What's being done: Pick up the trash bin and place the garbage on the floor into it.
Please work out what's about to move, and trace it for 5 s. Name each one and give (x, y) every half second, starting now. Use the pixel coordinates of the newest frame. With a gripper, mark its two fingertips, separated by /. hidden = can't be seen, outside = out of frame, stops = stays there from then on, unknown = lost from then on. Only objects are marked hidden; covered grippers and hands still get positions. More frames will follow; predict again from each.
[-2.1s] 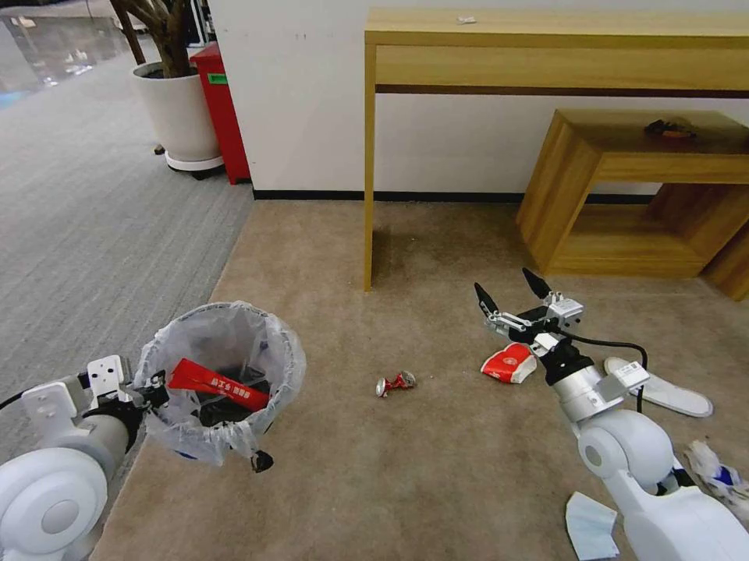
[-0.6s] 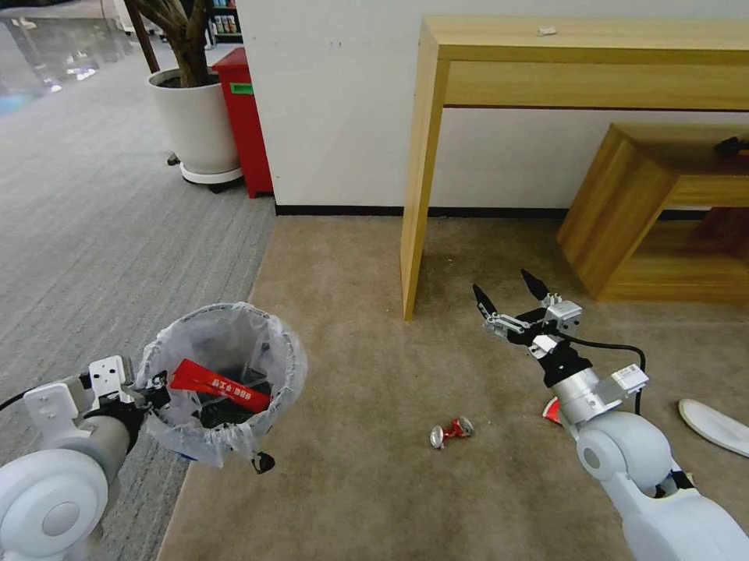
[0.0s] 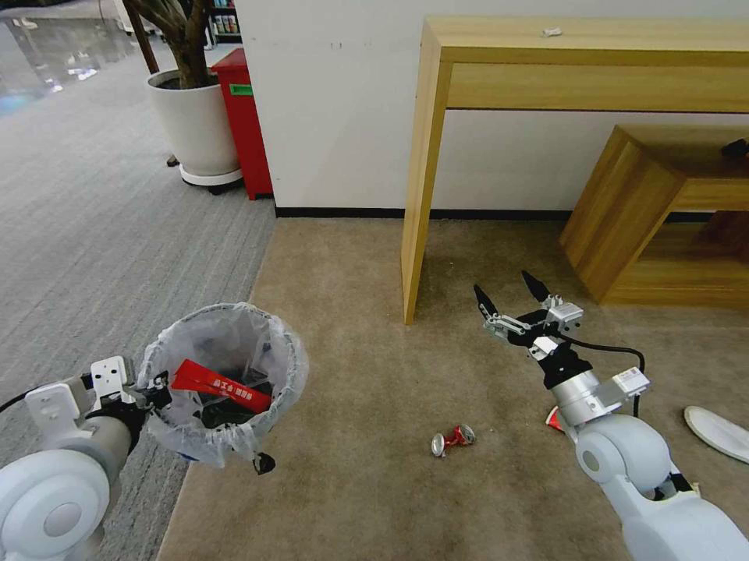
robot's right gripper: (524, 274)/(476, 288) (521, 297)/(474, 314) (480, 347)/(452, 382) (463, 387)/(458, 433) (467, 409)/(472, 455) (453, 414)/(458, 457) (435, 414)/(438, 456) (438, 417)/(442, 455) (449, 419)/(453, 456) (455, 422)/(459, 459) (456, 425)/(461, 462)

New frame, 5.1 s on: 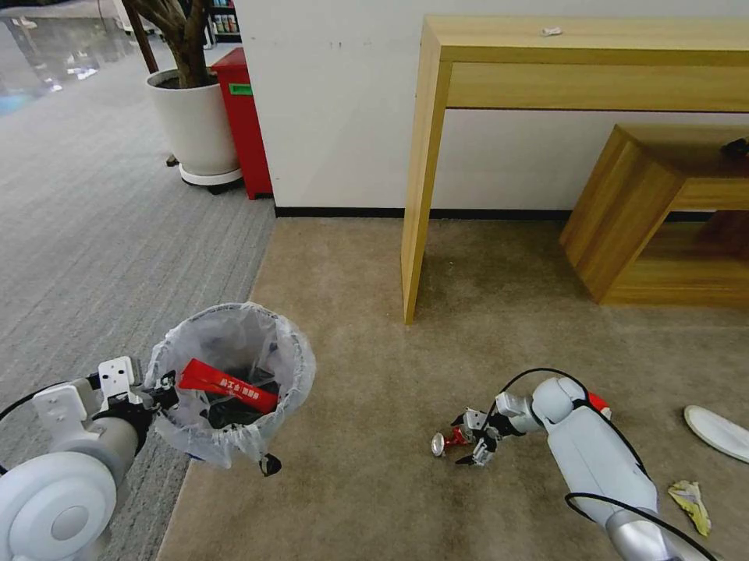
trash bin with white liner: (231, 385) (234, 384) (235, 382) (236, 382) (237, 382) (238, 382) (242, 383) (248, 389) (253, 397) (292, 401) (323, 405)
crushed red soda can: (453, 439) (453, 439) (454, 445) (457, 446) (459, 443) (460, 441) (456, 412) (452, 369) (444, 316) (418, 276) (381, 278)
robot's left gripper: (172, 374)/(173, 374) (176, 373)/(176, 373) (177, 372)/(177, 372) (178, 372)/(178, 372) (178, 373)/(178, 372) (178, 372)/(179, 371) (181, 372)/(181, 372) (191, 375)/(191, 375) (194, 379)/(194, 379) (238, 379)/(239, 379) (278, 377)/(278, 377)
robot's right gripper: (455, 426)/(460, 463) (453, 429)/(457, 464) (453, 434)/(456, 465) (457, 443)/(458, 453) (459, 442)/(460, 451) (461, 441)/(461, 441) (455, 424)/(455, 424) (457, 384)/(457, 384) (452, 319)/(452, 319) (420, 274)/(420, 274) (386, 276)/(385, 276)

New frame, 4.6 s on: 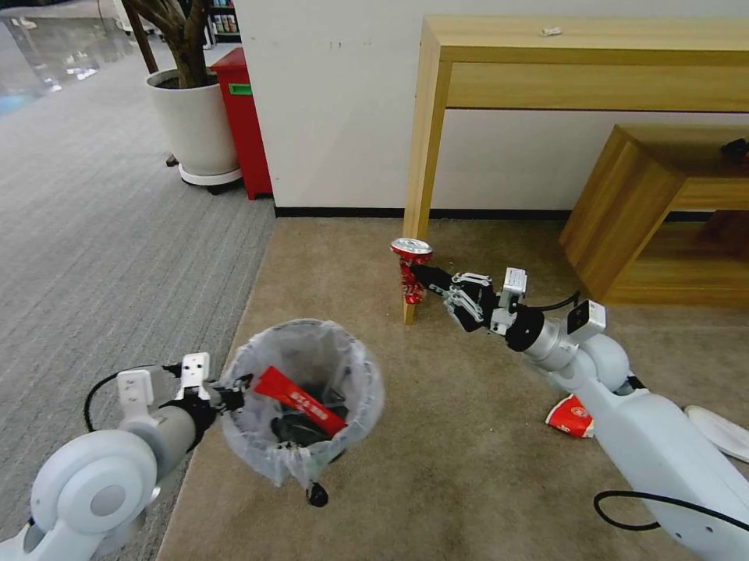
trash bin with white liner: (302, 402) (329, 406) (329, 404) (328, 403) (327, 403) (326, 403) (328, 403) (330, 402) (316, 396) (293, 388) (278, 387)
crushed red soda can: (412, 269) (373, 280) (355, 334) (352, 349) (360, 338) (367, 337) (346, 367) (334, 436) (318, 429) (293, 421) (273, 419)
robot's left gripper: (250, 378)/(250, 378) (279, 377)/(279, 377) (280, 376)/(281, 376) (280, 374)/(280, 374) (279, 373)/(279, 373) (277, 373)/(278, 373) (278, 373)/(278, 373) (281, 373)/(281, 373) (264, 372)/(264, 372) (240, 367)/(240, 367) (220, 365)/(220, 365)
robot's right gripper: (414, 271)/(414, 271) (380, 280)/(380, 280) (353, 335)/(353, 336) (357, 361)/(357, 369) (363, 339)/(360, 382) (371, 329)/(369, 395) (364, 343)/(363, 408) (353, 355)/(353, 420) (408, 279)/(389, 327) (540, 223)/(493, 248) (615, 223)/(554, 242)

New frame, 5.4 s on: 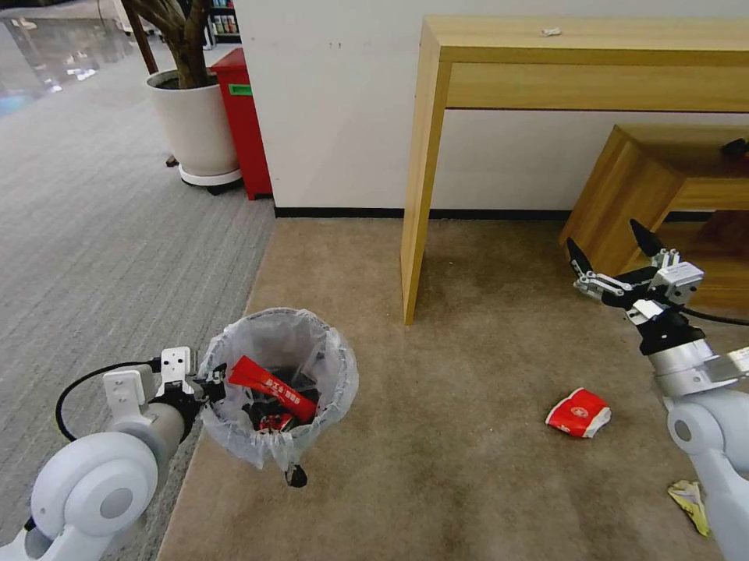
light blue face mask: hidden hidden (653, 554) (623, 533) (586, 504) (546, 475) (506, 450) (486, 439) stops

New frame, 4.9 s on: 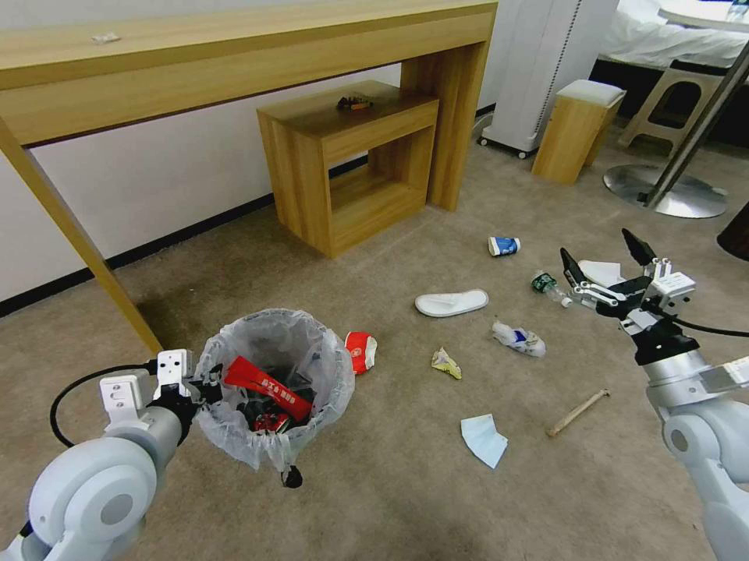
light blue face mask: (483, 439) (487, 456) (491, 478) (494, 486) (496, 493) stops
robot's right gripper: (625, 233)/(563, 252) (627, 232)/(564, 251) (628, 232)/(565, 252) (609, 250)/(549, 272) (524, 334)/(490, 369) (516, 393)/(495, 436) (525, 422)/(509, 467) (521, 449)/(514, 499) (513, 461)/(507, 509) stops

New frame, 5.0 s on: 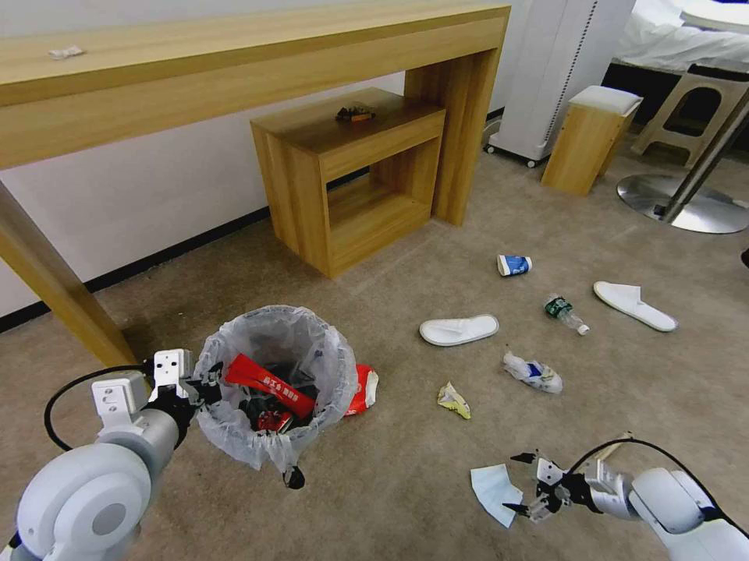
light blue face mask: (496, 493) (496, 493) (496, 493) (496, 493) (496, 493) (496, 493) (496, 494) (499, 496) (499, 491) (497, 485) (477, 425)
robot's right gripper: (514, 460)/(506, 506) (504, 459)/(496, 504) (503, 472)/(498, 518) (507, 478)/(504, 502) (513, 464)/(507, 506) (506, 457)/(498, 498) (492, 462)/(486, 492) (500, 476)/(497, 504) (497, 478)/(496, 485) (494, 475)/(494, 475) (477, 415)/(476, 415)

